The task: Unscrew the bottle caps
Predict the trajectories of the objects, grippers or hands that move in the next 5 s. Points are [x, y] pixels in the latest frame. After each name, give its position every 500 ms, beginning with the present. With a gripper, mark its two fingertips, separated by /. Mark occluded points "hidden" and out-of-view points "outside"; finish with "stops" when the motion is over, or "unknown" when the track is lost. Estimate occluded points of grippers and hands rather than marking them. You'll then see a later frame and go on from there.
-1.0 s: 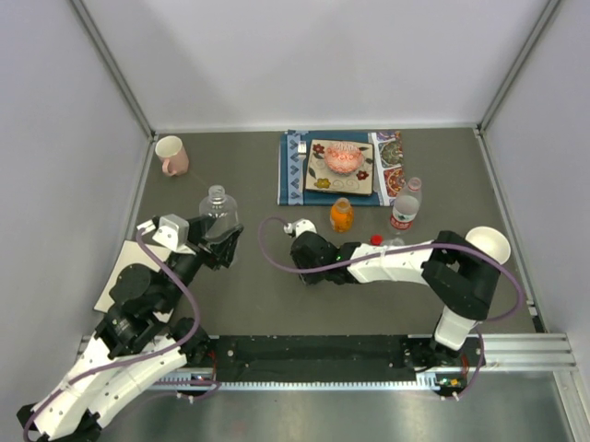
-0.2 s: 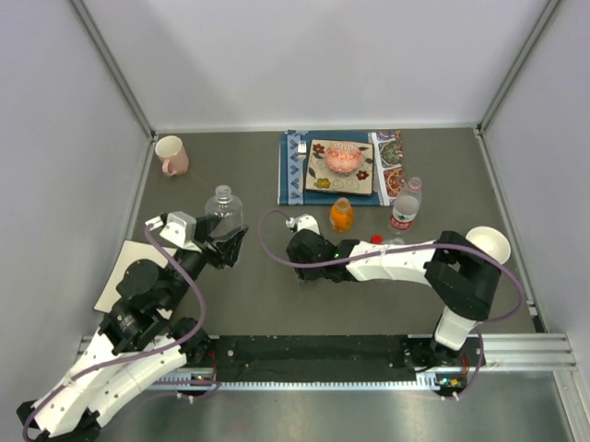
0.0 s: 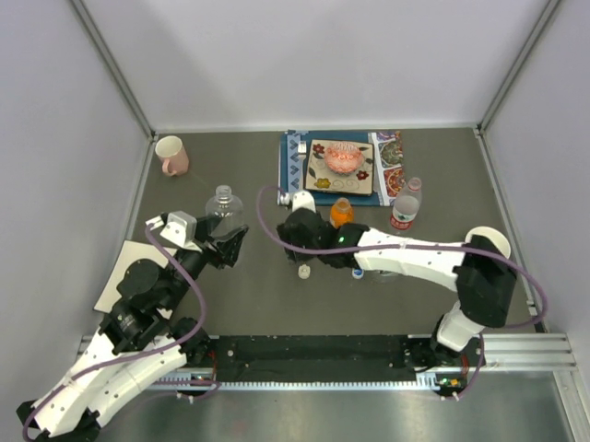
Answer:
clear unlabeled plastic bottle: [225, 221] [252, 228] [268, 235] [284, 241] [295, 245] [291, 232] [296, 222] [299, 221] [301, 223] stops
robot's left gripper: [224, 214]/[247, 225] [253, 220]/[272, 237] [306, 244]/[312, 266] [306, 239]/[312, 262] [303, 233]/[312, 258] [278, 221]/[299, 248] [215, 223]/[246, 242] [214, 228]/[245, 244] [217, 231]/[248, 247] [220, 231]/[251, 248] [222, 232]/[252, 248]
robot's right gripper: [288, 251]/[307, 243] [304, 187]/[332, 177] [303, 213]/[321, 194] [301, 222]/[313, 209] [301, 218]/[307, 212] [302, 211]/[308, 205] [297, 194]/[305, 189] [295, 200]/[302, 196] [294, 204]/[302, 200] [292, 207]/[302, 202] [290, 209]/[305, 201]

